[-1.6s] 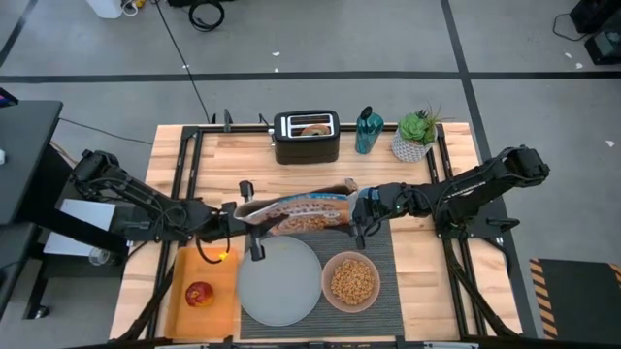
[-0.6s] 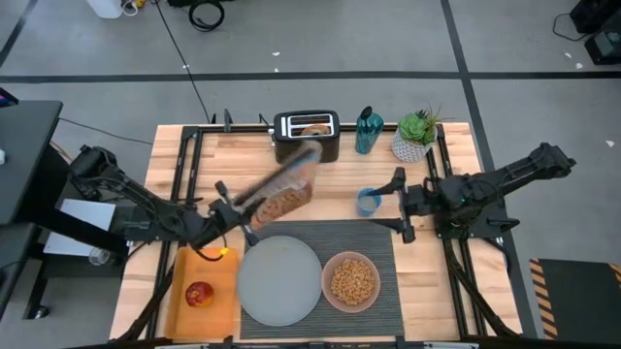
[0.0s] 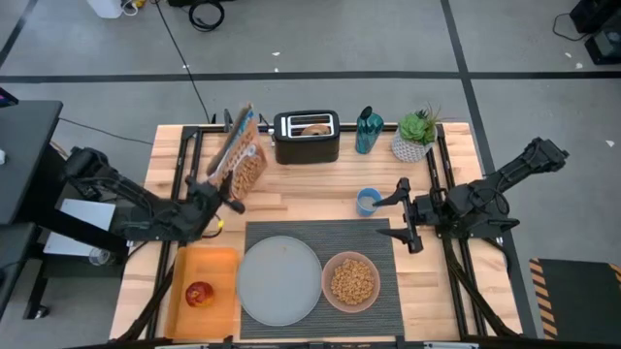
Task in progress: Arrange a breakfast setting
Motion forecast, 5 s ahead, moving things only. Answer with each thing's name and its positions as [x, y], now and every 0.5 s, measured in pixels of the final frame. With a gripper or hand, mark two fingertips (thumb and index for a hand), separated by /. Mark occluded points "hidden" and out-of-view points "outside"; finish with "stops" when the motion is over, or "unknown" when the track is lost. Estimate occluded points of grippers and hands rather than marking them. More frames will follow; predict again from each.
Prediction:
cereal bag: [239, 157] [219, 145] [203, 135] [200, 132] stops
robot's left gripper: [232, 171]/[232, 171] [219, 152]/[219, 152] [200, 148]/[200, 148] [193, 145]/[194, 145] [193, 146]/[206, 147] [188, 135]/[206, 137] [170, 119]/[190, 122] [177, 108]/[196, 121] [227, 194]/[228, 214] [237, 267]/[236, 279] [228, 286]/[231, 292]
robot's right gripper: [376, 230]/[372, 205] [374, 238]/[370, 212] [370, 240]/[366, 215] [371, 239]/[367, 214] [369, 235]/[366, 209] [369, 234]/[366, 208] [369, 233]/[366, 208] [369, 233]/[366, 208] [369, 234]/[365, 208] [367, 240]/[363, 215] [357, 239]/[354, 215]

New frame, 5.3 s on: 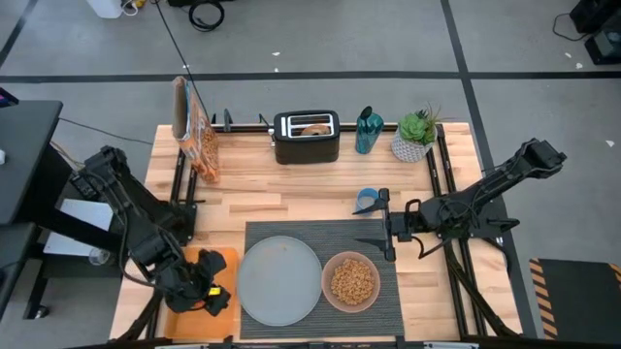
bagel half: [315, 134] [315, 134] [315, 134] [315, 134] [315, 134] [315, 134] [315, 134] [315, 134] [314, 131] [314, 123] [309, 178]
robot's left gripper: [220, 301]/[226, 306] [209, 308]/[217, 312] [238, 267]/[243, 275] [265, 235]/[266, 245] [269, 223]/[269, 234] [259, 217]/[258, 228] stops
robot's right gripper: [354, 239]/[352, 214] [354, 238]/[352, 214] [341, 211]/[343, 188] [321, 168]/[324, 148] [319, 138]/[322, 121] [316, 128]/[318, 114] [315, 129]/[317, 117] [317, 129]/[318, 122] [316, 127]/[316, 124] [319, 113]/[320, 110] [312, 170]/[311, 167]

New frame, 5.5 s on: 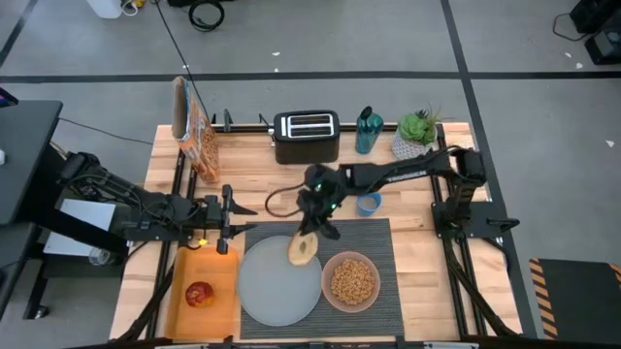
bagel half: [303, 248] [302, 272] stops
robot's left gripper: [258, 215]/[257, 225] [254, 223]/[253, 233] [252, 227]/[250, 237] [235, 243]/[234, 251] [219, 269]/[221, 278] [192, 288]/[198, 296] [188, 290]/[195, 297] [184, 292]/[190, 299] [187, 292]/[191, 297] [188, 297]/[188, 297] [193, 289]/[193, 289]
robot's right gripper: [301, 236]/[300, 233] [296, 259]/[295, 257] [300, 268]/[298, 264] [297, 249]/[293, 243] [304, 220]/[302, 212] [316, 211]/[314, 203] [322, 212]/[321, 203] stops

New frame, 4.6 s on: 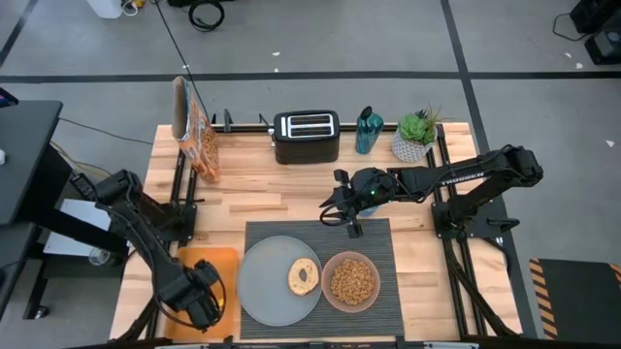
robot's left gripper: [186, 297]/[186, 297] [205, 284]/[205, 284] [251, 273]/[251, 273] [260, 276]/[260, 276] [262, 276]/[262, 277] [263, 275]/[263, 276] [263, 274]/[263, 275] [264, 272]/[264, 273] [264, 268]/[265, 276] [290, 238]/[289, 247] [283, 227]/[282, 235]
robot's right gripper: [322, 217]/[320, 208] [321, 217]/[319, 208] [324, 217]/[322, 209] [327, 221]/[325, 213] [327, 222]/[325, 213] [327, 222]/[325, 213] [327, 222]/[325, 213] [328, 222]/[326, 213] [328, 222]/[326, 213] [352, 193]/[352, 184] [357, 139]/[360, 131]

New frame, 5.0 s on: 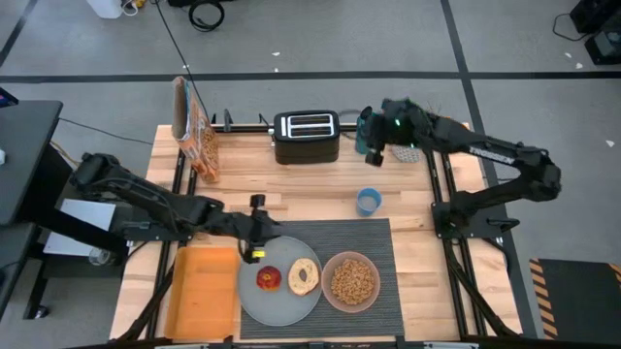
black spoon: [366, 126] [366, 126] [366, 126] [366, 126] [366, 126] [366, 126] [366, 126] [369, 127] [373, 125] [389, 136] [390, 197]
human hand: outside [425, 337]/[430, 323] [422, 327]/[425, 306] [420, 327]/[423, 309] [418, 328]/[421, 311] [417, 331]/[422, 316] [418, 335]/[423, 321] [420, 338]/[426, 325] outside outside outside
robot's right gripper: [358, 136]/[360, 128] [360, 109]/[363, 96] [362, 110]/[362, 99] [365, 113]/[364, 103] [365, 116]/[366, 110] [364, 114]/[364, 113] [366, 114]/[366, 113] [369, 112]/[370, 111] [379, 107]/[379, 106] [387, 109]/[388, 108] [383, 170]/[383, 169]

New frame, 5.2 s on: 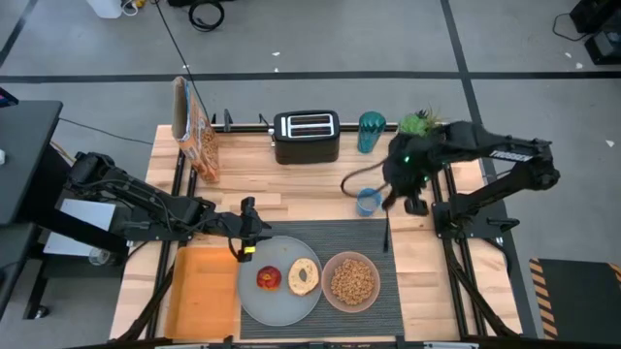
black spoon: [387, 225] [388, 258] [386, 279] [379, 279] stops
robot's left gripper: [271, 228]/[271, 237] [271, 228]/[271, 237] [269, 228]/[269, 236] [269, 228]/[269, 236] [271, 230]/[270, 238] [256, 219]/[256, 228] [252, 214]/[251, 223] stops
robot's right gripper: [390, 198]/[390, 197] [394, 240]/[394, 239] [384, 255]/[384, 254] [382, 252]/[382, 250] [379, 238]/[379, 231] [375, 209]/[374, 201] [393, 195]/[392, 186] [393, 188]/[394, 180] [390, 192]/[391, 184] stops

